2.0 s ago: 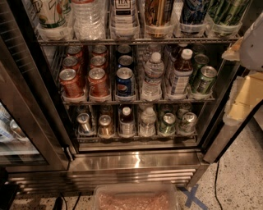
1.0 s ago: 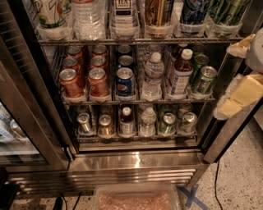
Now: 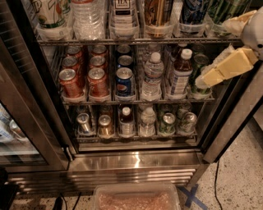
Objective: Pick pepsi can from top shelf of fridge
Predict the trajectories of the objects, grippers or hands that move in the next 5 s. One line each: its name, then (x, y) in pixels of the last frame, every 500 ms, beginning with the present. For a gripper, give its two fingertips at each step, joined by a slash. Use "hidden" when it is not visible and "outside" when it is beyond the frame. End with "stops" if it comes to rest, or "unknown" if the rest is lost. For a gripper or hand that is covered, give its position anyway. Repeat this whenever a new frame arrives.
gripper with yellow fingers: (198, 83)/(224, 25) (194, 82)/(226, 27) (185, 74)/(229, 27) (179, 61)/(234, 24) (182, 46)/(243, 20) (182, 41)/(244, 17) (179, 38)/(242, 14) (181, 24)/(221, 7) (185, 18)/(216, 5) (184, 18)/(218, 5) (183, 23)/(219, 7)

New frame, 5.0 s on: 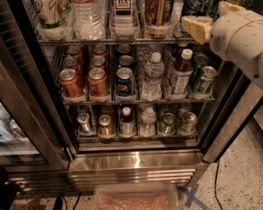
blue Pepsi can: (195, 10) (195, 10) (195, 10) (194, 10) (194, 10) (194, 9) (196, 3) (200, 1) (206, 1) (210, 11) (210, 14)
gripper with yellow fingers: (183, 23)/(219, 7) (179, 19)/(215, 5) (175, 15)/(211, 2) (177, 14)/(208, 4) (178, 14)/(207, 4) (178, 13)/(207, 4) (182, 7)/(211, 0) (186, 2)/(216, 0) (192, 2)/(222, 0) (194, 11)/(223, 4) (193, 14)/(222, 5)

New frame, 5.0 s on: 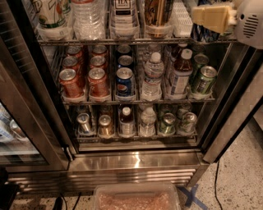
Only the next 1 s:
blue Pepsi can: (210, 14) (197, 36) (180, 67)
gripper with yellow fingers: (193, 14)/(222, 5) (180, 41)/(207, 27) (163, 73)/(188, 56)

